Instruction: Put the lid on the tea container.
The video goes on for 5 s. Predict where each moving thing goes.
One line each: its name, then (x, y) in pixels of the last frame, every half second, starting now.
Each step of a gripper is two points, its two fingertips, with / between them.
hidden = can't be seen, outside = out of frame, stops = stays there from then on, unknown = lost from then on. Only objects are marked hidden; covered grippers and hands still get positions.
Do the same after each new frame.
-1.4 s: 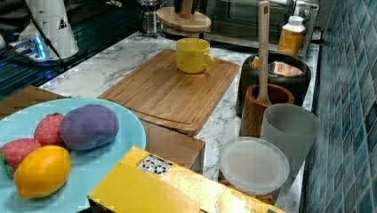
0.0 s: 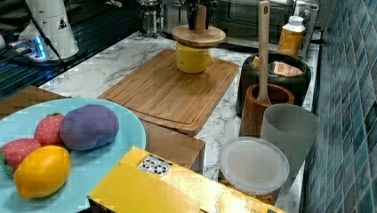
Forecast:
round wooden lid with handle: (199, 33) (208, 31) (239, 22) (269, 14) (275, 22) (275, 34) (275, 45) (278, 51) (284, 54) (281, 56) (279, 58)
black robot gripper: (191, 29)/(207, 29) (200, 26)/(215, 26) (231, 16)/(247, 16) (262, 7)/(278, 7) (269, 15)/(285, 15) (269, 28)/(285, 27) (270, 40)/(285, 40) (273, 47)/(288, 46) (279, 49)/(295, 47) (273, 46)/(293, 47) (268, 42)/(292, 47)

